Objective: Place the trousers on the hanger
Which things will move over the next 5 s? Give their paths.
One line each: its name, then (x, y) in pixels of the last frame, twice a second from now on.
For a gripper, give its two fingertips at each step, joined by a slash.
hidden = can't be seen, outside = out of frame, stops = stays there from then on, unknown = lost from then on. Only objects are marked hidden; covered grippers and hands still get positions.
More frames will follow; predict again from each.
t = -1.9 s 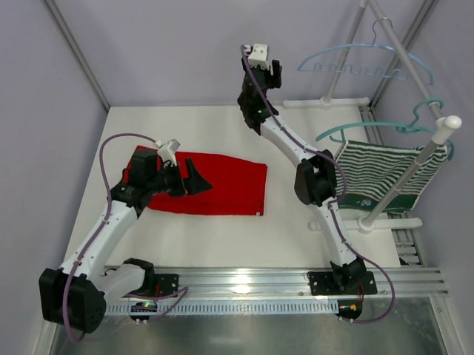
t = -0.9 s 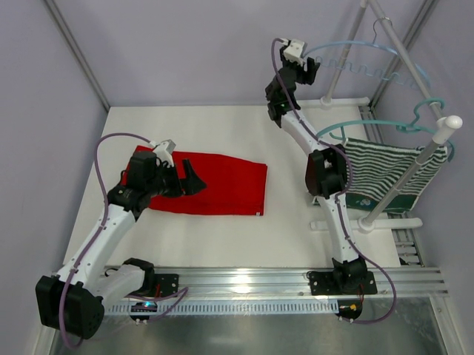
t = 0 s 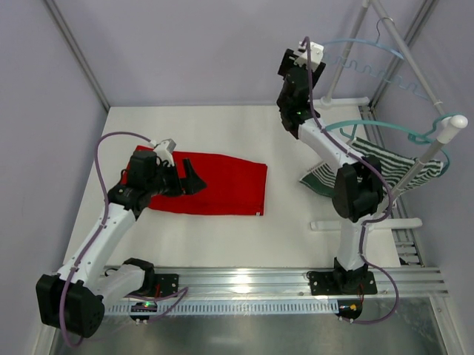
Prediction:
light blue hanger with wavy bar: (372, 59) (370, 59) (369, 59) (369, 60) (369, 60) (367, 60) (365, 61) (363, 61) (361, 62) (363, 58) (368, 50)
teal hanger: (394, 136) (392, 140) (394, 144) stops
green and white striped garment: (370, 172) (366, 181) (378, 184) (380, 185) stops
robot's left gripper: (185, 186)/(205, 184) (184, 184)/(204, 183) (183, 184)/(204, 182) (180, 180)/(201, 177) (185, 153)/(202, 154) (190, 181)/(206, 181) (187, 183)/(205, 184) (184, 182)/(203, 184) (182, 183)/(201, 184) stops
robot's right gripper: (293, 58)/(312, 65) (267, 79)/(287, 84) (256, 104)/(278, 106) (228, 126)/(250, 121) (262, 77)/(287, 82) (331, 27)/(352, 45) (337, 36)/(351, 54) (329, 48)/(341, 66) (330, 54)/(339, 69) (331, 61)/(331, 62) (334, 48)/(334, 48)

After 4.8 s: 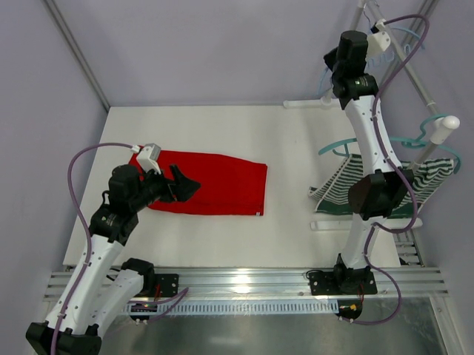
light blue hanger with wavy bar: (370, 50) (364, 49) (347, 50) (320, 60) (266, 111) (230, 162) (230, 173) (229, 179) (231, 180) (234, 180) (238, 180)
robot's left gripper: (179, 183)/(199, 183) (179, 183)/(199, 183) (178, 182)/(198, 183) (174, 176)/(194, 176) (171, 149)/(194, 146) (184, 146)/(203, 140) (195, 151)/(210, 144) (206, 151)/(207, 150) (212, 150)/(213, 150) (215, 152)/(216, 151) (199, 142)/(209, 135)
robot's right gripper: (333, 52)/(333, 52) (330, 50)/(330, 50) (318, 56)/(318, 57) (303, 59)/(304, 60) (236, 133)/(236, 133) (215, 172)/(216, 172) (216, 185)/(216, 185) (218, 189)/(223, 189) (209, 175)/(221, 172) (225, 175)/(233, 172) (233, 173)/(234, 172)

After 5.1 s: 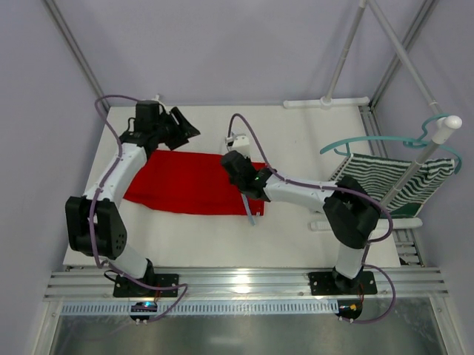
light blue hanger with wavy bar: (239, 180) (231, 176) (220, 180) (224, 181) (219, 179) (217, 179) (221, 180) (213, 183) (214, 185) (213, 191) (211, 192)
robot's left gripper: (189, 140)/(199, 133) (119, 168)/(127, 157) (114, 198)/(124, 184) (122, 198)/(130, 186) (125, 199)/(133, 188) (126, 199)/(133, 189) (146, 203)/(154, 192) (188, 180)/(196, 172) (199, 175)/(207, 168) (207, 186)/(214, 180) (207, 187)/(214, 181)
robot's right gripper: (236, 171)/(237, 170) (220, 165)/(222, 165) (217, 174)/(219, 175) (228, 168)/(234, 169) (225, 166)/(230, 167) (226, 168)/(226, 168) (238, 168)/(238, 168) (231, 169)/(231, 169) (228, 169)/(228, 169) (219, 178)/(224, 178) (216, 179)/(220, 179)

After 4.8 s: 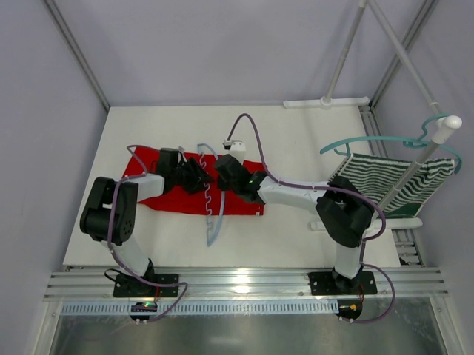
light blue hanger with wavy bar: (213, 192) (212, 191) (215, 190) (220, 189) (226, 188) stops
robot's left gripper: (207, 187)/(214, 180) (208, 186)/(212, 183) (212, 185)/(215, 181) (218, 182)/(220, 178) (221, 177)/(221, 177) (220, 178)/(220, 178) (220, 179)/(220, 179) (219, 180)/(219, 180) (220, 181)/(220, 181) (218, 182)/(219, 182) (213, 189)/(218, 183)
robot's right gripper: (218, 180)/(222, 180) (213, 178)/(220, 178) (213, 179)/(225, 177) (216, 181)/(234, 179) (224, 183)/(245, 183) (234, 195)/(245, 198) (230, 193)/(239, 198) (231, 194)/(236, 198) (231, 195)/(236, 198) (233, 197)/(235, 197) (233, 184)/(234, 184)

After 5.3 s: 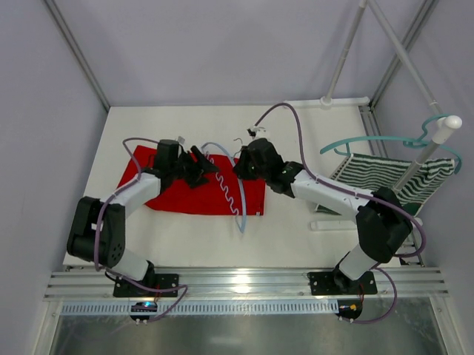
red trousers: (194, 183) (194, 183) (194, 183) (194, 183) (194, 183) (194, 183) (194, 183) (207, 182) (213, 181) stops
light blue hanger with wavy bar: (230, 184) (232, 189) (232, 192) (230, 193) (230, 192) (223, 188) (209, 182) (229, 181) (238, 181) stops
robot's left gripper: (209, 180)/(219, 170) (211, 170)/(221, 157) (220, 168)/(223, 161) (222, 165)/(223, 164) (220, 170)/(223, 164) (169, 158)/(179, 145) (111, 199)/(120, 181) (121, 207)/(128, 187) (139, 193)/(142, 174) (150, 188)/(153, 174) (146, 193)/(150, 176)
robot's right gripper: (235, 170)/(236, 170) (235, 178)/(237, 178) (230, 184)/(231, 183) (225, 188)/(231, 186) (226, 188)/(227, 188) (223, 174)/(224, 174) (208, 173)/(209, 174) (247, 178)/(248, 179) (247, 178)/(248, 178) (237, 172)/(237, 172) (238, 172)/(238, 172)

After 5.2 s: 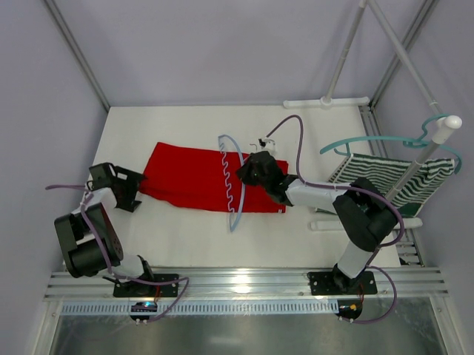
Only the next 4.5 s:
red trousers: (215, 180) (215, 180) (222, 180) (234, 180) (240, 181) stops
light blue hanger with wavy bar: (234, 182) (234, 182) (234, 184) (234, 187) (235, 189) (236, 190) (236, 191) stops
robot's left gripper: (140, 202)/(146, 180) (144, 193)/(147, 179) (148, 189)/(148, 189) (192, 172)/(193, 172) (236, 177)/(236, 177) (228, 177)/(239, 172) (227, 166)/(228, 165) (234, 180)/(235, 179) (229, 183)/(231, 182) (231, 192)/(233, 191)
robot's right gripper: (238, 172)/(239, 173) (238, 173)/(239, 173) (238, 175)/(239, 175) (238, 180)/(239, 180) (242, 183)/(243, 184) (243, 184)/(244, 184) (244, 184)/(244, 184) (240, 185)/(241, 185) (237, 186)/(243, 186) (235, 191)/(241, 191)

